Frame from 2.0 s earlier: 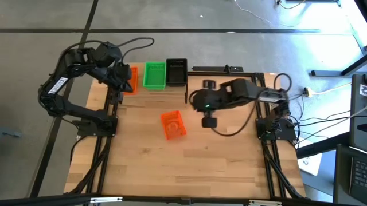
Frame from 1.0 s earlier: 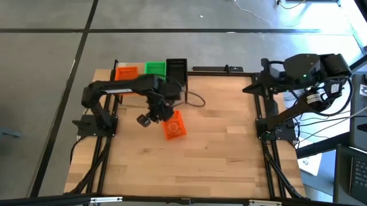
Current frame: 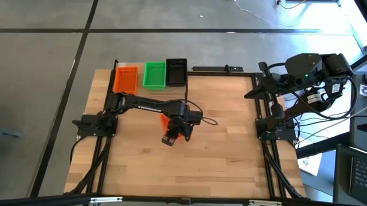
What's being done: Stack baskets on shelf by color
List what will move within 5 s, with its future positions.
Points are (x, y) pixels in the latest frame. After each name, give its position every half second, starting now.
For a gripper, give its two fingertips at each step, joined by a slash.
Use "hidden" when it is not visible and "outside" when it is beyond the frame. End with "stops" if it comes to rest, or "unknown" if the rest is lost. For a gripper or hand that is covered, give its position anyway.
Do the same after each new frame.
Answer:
orange plastic basket: (173, 125) (173, 125) (173, 125) (173, 125) (174, 124) (175, 124) (176, 123) (176, 122) (177, 122) (170, 102) (162, 77)
robot's left gripper: (174, 136)/(172, 138) (179, 140)/(178, 142) (179, 137)/(179, 139) (180, 135)/(180, 137) (178, 136)/(178, 139) (180, 136)/(180, 139) (179, 137)/(179, 139) (178, 140)/(178, 140) (176, 142)/(176, 142) (176, 124)/(176, 124) (167, 96)/(167, 96)

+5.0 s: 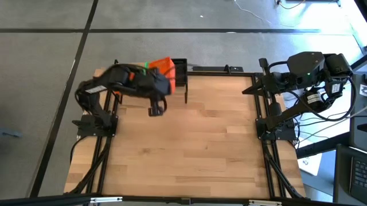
orange plastic basket: (162, 77) (140, 68) (128, 72) (126, 74) (126, 75) stops
robot's left gripper: (167, 96)/(167, 96) (149, 81)/(149, 81) (132, 89)/(132, 89) (127, 92)/(127, 92) (127, 89)/(127, 89) (128, 89)/(128, 89) (129, 89)/(129, 89) (128, 87)/(128, 88) (127, 86)/(128, 88) (130, 79)/(131, 82) (120, 80)/(121, 80)
robot's right gripper: (242, 94)/(242, 94) (242, 93)/(242, 93) (241, 89)/(241, 89) (241, 88)/(241, 88) (241, 88)/(241, 88) (240, 88)/(240, 88) (240, 88)/(240, 88) (240, 88)/(240, 88) (240, 88)/(240, 87) (243, 85)/(243, 85) (262, 80)/(262, 80)

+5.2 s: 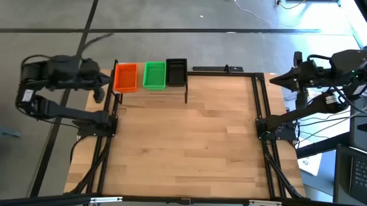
robot's left gripper: (115, 80)/(115, 80) (105, 81)/(105, 81) (101, 84)/(101, 84) (100, 86)/(100, 86) (120, 89)/(120, 89) (139, 99)/(139, 99) (146, 106)/(146, 106) (146, 114)/(146, 114) stops
robot's right gripper: (267, 82)/(267, 82) (271, 89)/(271, 89) (276, 93)/(276, 93) (280, 95)/(280, 95) (262, 100)/(262, 100) (242, 109)/(242, 109) (233, 114)/(233, 114) (231, 117)/(231, 117) stops

